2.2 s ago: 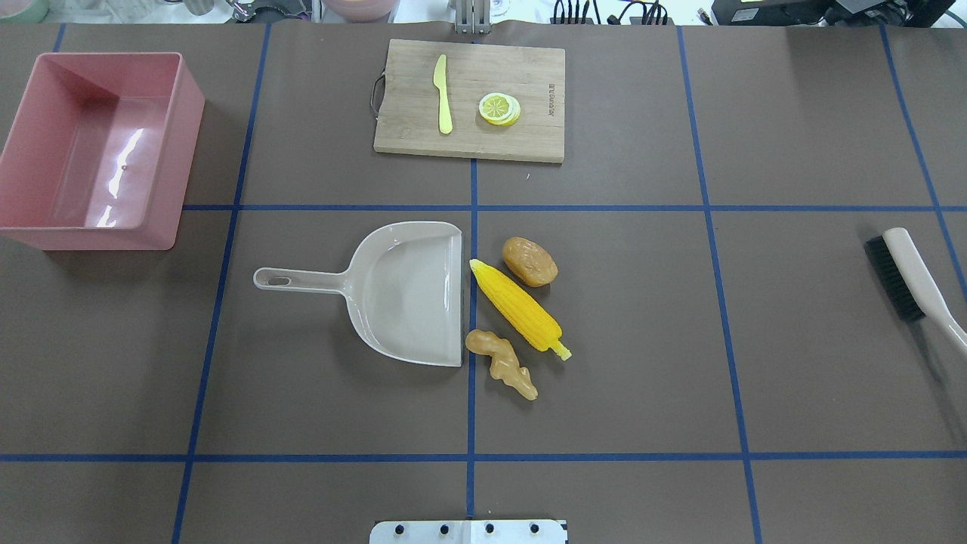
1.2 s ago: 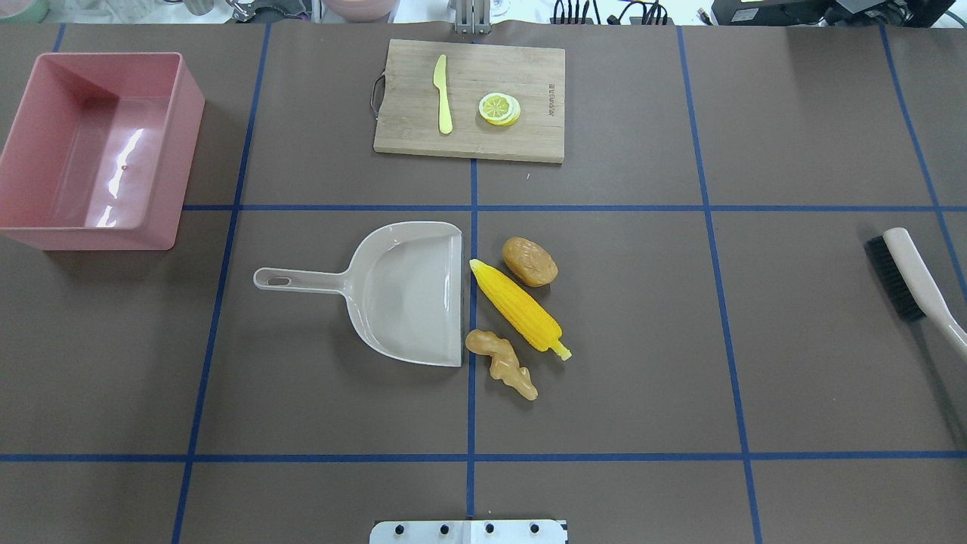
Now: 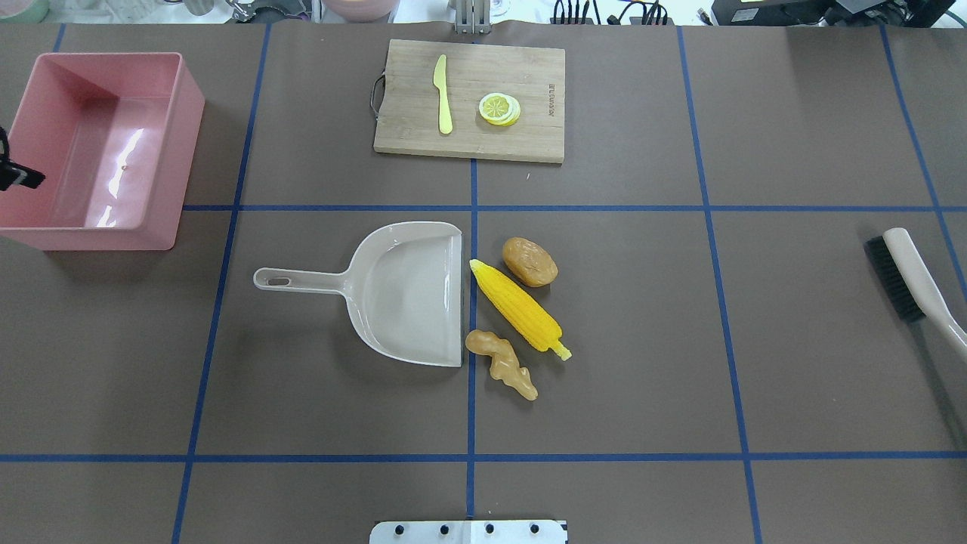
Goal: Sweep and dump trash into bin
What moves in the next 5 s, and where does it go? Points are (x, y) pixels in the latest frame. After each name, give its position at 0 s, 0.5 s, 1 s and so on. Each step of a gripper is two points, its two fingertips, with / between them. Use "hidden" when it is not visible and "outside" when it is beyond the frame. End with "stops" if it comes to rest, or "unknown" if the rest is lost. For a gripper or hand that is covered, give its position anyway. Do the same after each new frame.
white brush with black bristles: (922, 295) (922, 295) (922, 295) (922, 295) (922, 295) (922, 295) (922, 295) (925, 297) (914, 293) (873, 278) (772, 282)
robot's left gripper: (13, 139)/(46, 180) (179, 157)/(195, 206) (246, 175)/(254, 229) (290, 200)/(291, 257) (304, 217)/(299, 274) (320, 240)/(319, 294) (330, 258)/(329, 312) (338, 270)/(338, 322) (341, 276)/(342, 327) (348, 280)/(349, 332) (348, 279)/(350, 331)
robot's right gripper: outside outside outside outside (957, 337)/outside (938, 353)/outside (937, 367)/outside (942, 376)/outside (948, 381)/(964, 379) (906, 364)/(922, 361) (769, 367)/(786, 364)

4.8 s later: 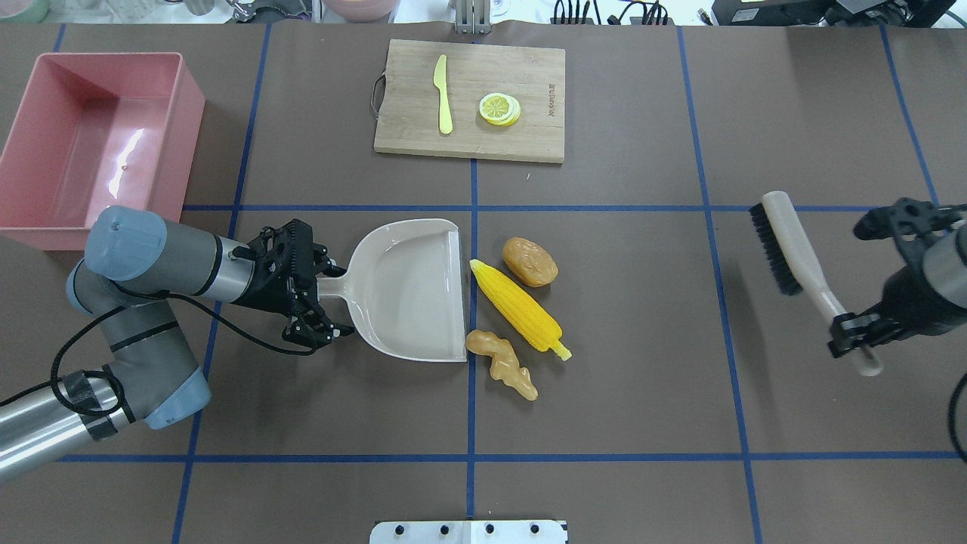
white brush with black bristles: (807, 272) (714, 298) (640, 325) (600, 344) (565, 349) (535, 346) (505, 343) (481, 343) (460, 326) (453, 297) (516, 288)
yellow corn cob: (518, 308) (518, 308) (518, 308) (518, 308) (509, 306) (491, 300) (472, 293) (449, 292) (426, 294) stops
ginger root: (502, 363) (502, 363) (502, 363) (502, 363) (498, 365) (488, 371) (478, 377) (475, 373) (474, 367) stops
robot's right gripper: (827, 355)/(844, 352) (693, 390)/(712, 387) (642, 416)/(661, 413) (609, 429)/(628, 425) (574, 434)/(593, 432) (535, 429)/(554, 427) (502, 424)/(522, 422) (464, 420)/(484, 419) (420, 412)/(441, 412) (414, 385)/(434, 386) (500, 347)/(521, 349)

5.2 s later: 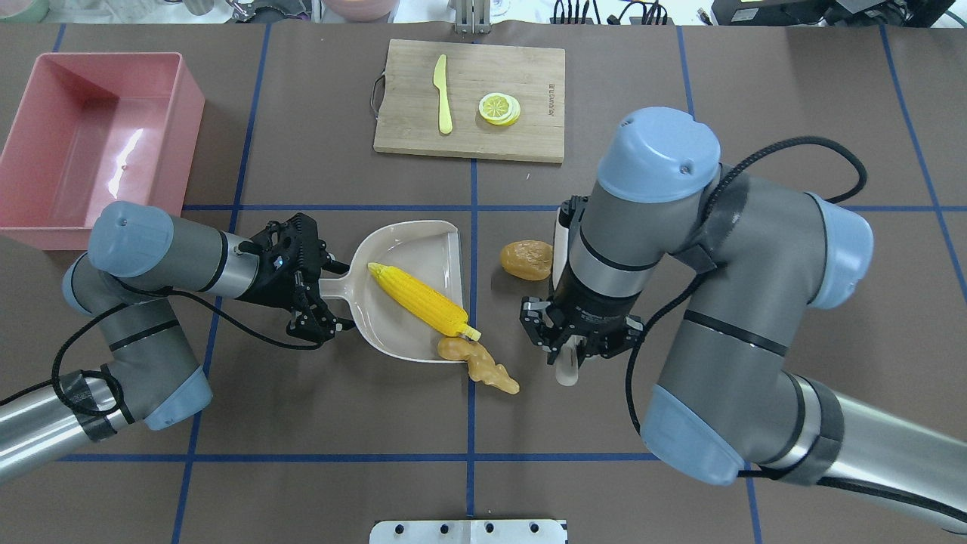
white brush with black bristles: (562, 289) (576, 328) (582, 322) (556, 308) (516, 302) (470, 298) (405, 305) (451, 304) (539, 354) (556, 424) (544, 456)
brown potato: (529, 260) (529, 260) (529, 260) (517, 258) hidden hidden hidden hidden (416, 256) stops
robot's right gripper: (544, 364)/(565, 368) (562, 426)/(583, 429) (574, 400)/(594, 401) (543, 376)/(562, 377) (496, 366)/(515, 367) (454, 371)/(473, 371) (392, 376)/(411, 376) (425, 357)/(445, 357) (537, 430)/(558, 431) (558, 512)/(580, 513) (554, 542)/(576, 542)

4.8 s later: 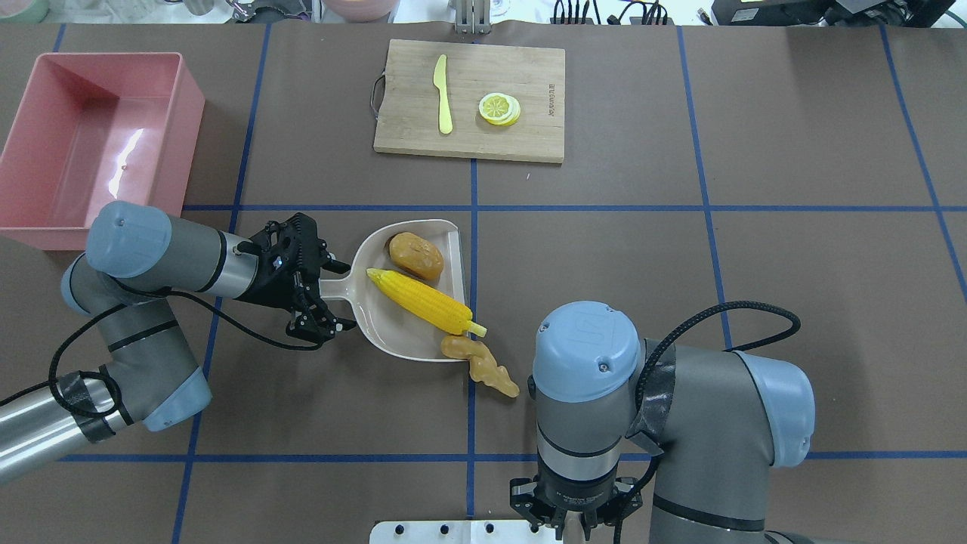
white brush with black bristles: (553, 456) (526, 453) (479, 429) (440, 402) hidden hidden hidden (621, 199) (697, 216) (786, 234) (851, 250)
yellow corn cob: (425, 302) (425, 302) (426, 298) (429, 288) (433, 284) (435, 281) (435, 280) (440, 281) (443, 280) stops
brown potato: (416, 255) (416, 255) (416, 252) (419, 246) hidden hidden hidden (426, 246) (428, 245) stops
ginger root: (479, 364) (478, 364) (476, 366) hidden hidden (455, 338) hidden (470, 338) (474, 337) (478, 335) (482, 333)
robot's right gripper: (556, 539)/(578, 538) (535, 542)/(557, 540) (487, 506)/(509, 504) (434, 468)/(455, 466) (395, 440)/(417, 439) (362, 407)/(384, 408) (417, 333)/(440, 336) (596, 290)/(617, 290) (733, 296)/(752, 293) (807, 318)/(825, 315) (880, 337)/(897, 333)

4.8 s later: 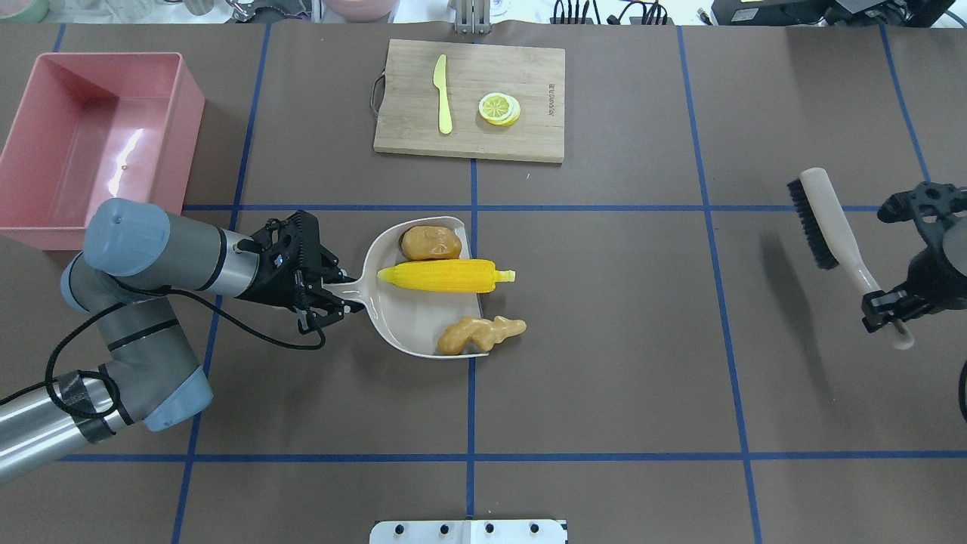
beige dustpan: (393, 287) (394, 281) (395, 275) (396, 269) (363, 222) (345, 188) (284, 127) (205, 87) (131, 78) (95, 97) (99, 123)
white brush with black bristles: (842, 246) (868, 257) (895, 267) (921, 278) (923, 291) (922, 295) (919, 295) (916, 299) stops
yellow corn cob: (446, 277) (448, 271) (450, 265) (452, 259) (418, 227) (391, 173) (325, 98) (239, 49) (145, 34) hidden hidden
brown potato: (431, 243) (432, 235) (434, 226) (435, 218) (382, 175) (345, 153) (271, 89) (177, 51) (102, 71) hidden hidden
ginger root: (481, 334) (484, 330) (488, 327) (492, 323) (463, 269) (436, 200) (323, 149) (249, 101) hidden hidden hidden
robot's left gripper: (358, 289)/(360, 309) (359, 289)/(361, 309) (363, 289)/(364, 310) (350, 272)/(350, 295) (315, 235)/(318, 259) (295, 219)/(301, 238) (245, 167)/(255, 182) (166, 121)/(181, 133) (104, 125)/(116, 124) (88, 149)/(91, 134) (109, 181)/(104, 156)
robot's right gripper: (855, 330)/(873, 327) (904, 341)/(921, 338) (924, 350)/(941, 349) (932, 365)/(949, 364) (935, 376)/(952, 375) (935, 379)/(951, 378) (933, 378)/(949, 377) (927, 377)/(955, 375) (908, 363)/(961, 360) (899, 329)/(952, 326) (911, 306)/(965, 303)

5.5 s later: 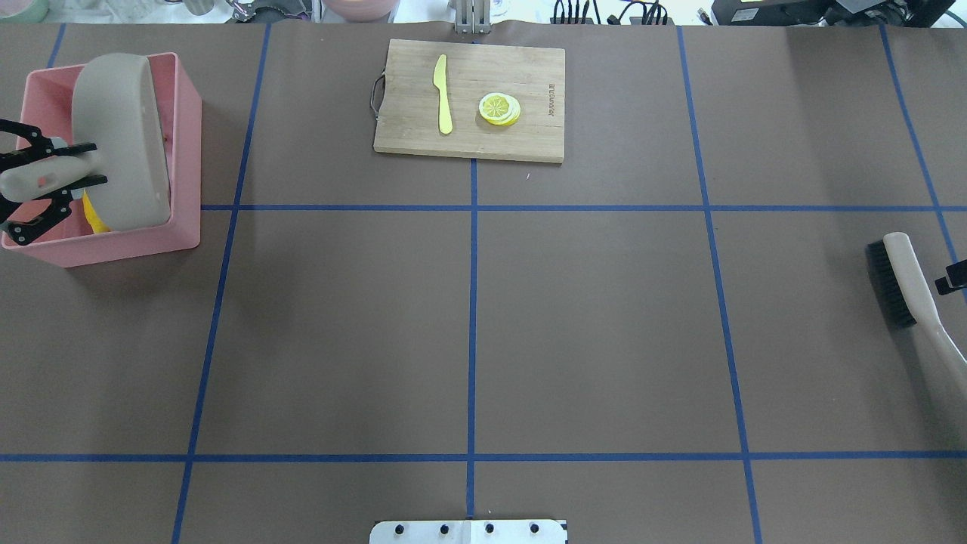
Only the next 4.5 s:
beige dustpan: (106, 148) (128, 116) (150, 85) (189, 87) (220, 128) (278, 226) (332, 312) (355, 327) (364, 321) (371, 316)
yellow corn cob: (88, 189) (79, 188) (70, 187) stops
robot's left gripper: (108, 175)/(99, 147) (102, 160)/(100, 137) (127, 134)/(134, 126) (152, 132)/(165, 145) (168, 152)/(178, 175) (223, 230)/(228, 251) (292, 315)/(290, 337) (313, 320)/(311, 341) (328, 310)/(325, 330) (332, 305)/(329, 326)
robot's right gripper: (926, 294)/outside (946, 293)/outside outside outside outside outside stops

